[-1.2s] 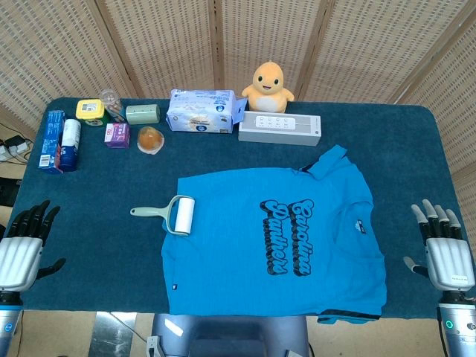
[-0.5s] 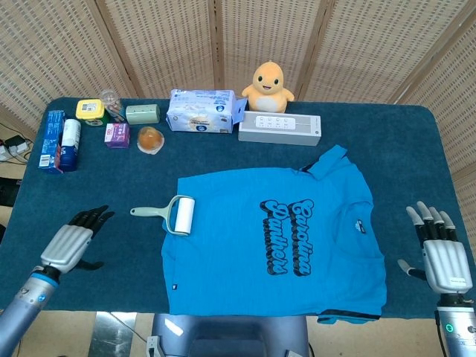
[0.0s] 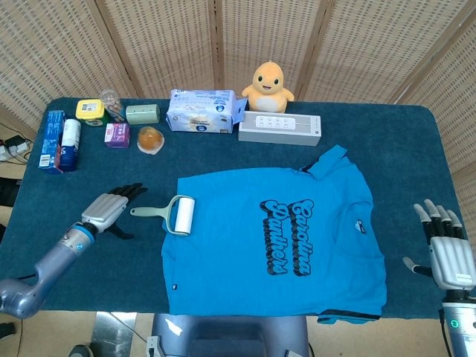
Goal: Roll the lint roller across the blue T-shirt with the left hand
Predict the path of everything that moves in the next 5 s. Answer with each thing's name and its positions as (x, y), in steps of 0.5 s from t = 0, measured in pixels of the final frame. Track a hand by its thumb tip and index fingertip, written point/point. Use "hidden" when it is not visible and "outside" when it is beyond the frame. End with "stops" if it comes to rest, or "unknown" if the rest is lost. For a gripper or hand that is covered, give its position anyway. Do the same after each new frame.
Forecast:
green lint roller: (172, 215) (172, 215) (171, 215) (171, 216) (171, 216) (173, 214) (173, 214) (171, 216) (174, 212) (178, 208) (192, 209)
left robot hand: (133, 237)/(147, 189) (145, 237)/(161, 194) (150, 237)/(164, 202) (153, 235)/(162, 208) (156, 229)/(162, 206) (157, 222)/(164, 204) (156, 219)/(163, 204) (154, 221)/(161, 206) (156, 217)/(163, 202) (159, 212)/(165, 197) (176, 212)/(184, 197)
right robot hand: (404, 259)/(415, 205) (409, 256)/(422, 203) (410, 256)/(425, 202) (409, 256)/(423, 202) (408, 257)/(421, 203) (406, 258)/(420, 204) (406, 259)/(419, 205) (407, 259)/(420, 205) (407, 258)/(421, 205) (408, 258)/(422, 205) (412, 257)/(429, 203)

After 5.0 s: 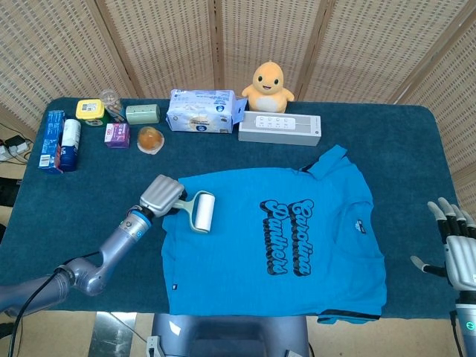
green lint roller: (192, 209) (192, 213) (201, 214) (216, 216) (232, 219) (245, 221) (235, 219) (219, 216) (198, 211) (188, 213) (183, 215)
left robot hand: (176, 212)/(184, 197) (177, 216)/(185, 202) (186, 217)/(194, 202) (201, 219)/(209, 205) (218, 221)/(227, 207) (231, 223)/(240, 209) (221, 221)/(229, 207) (205, 219)/(212, 205) (182, 216)/(189, 201) (173, 216)/(180, 202) (167, 225)/(185, 182)
right robot hand: (412, 257)/(429, 203) (414, 257)/(431, 202) (416, 257)/(434, 202) (419, 255)/(440, 200) (422, 254)/(444, 199) (424, 254)/(447, 198) (423, 253)/(446, 198) (421, 253)/(444, 198) (419, 255)/(441, 200) (417, 256)/(439, 201) (416, 257)/(437, 202)

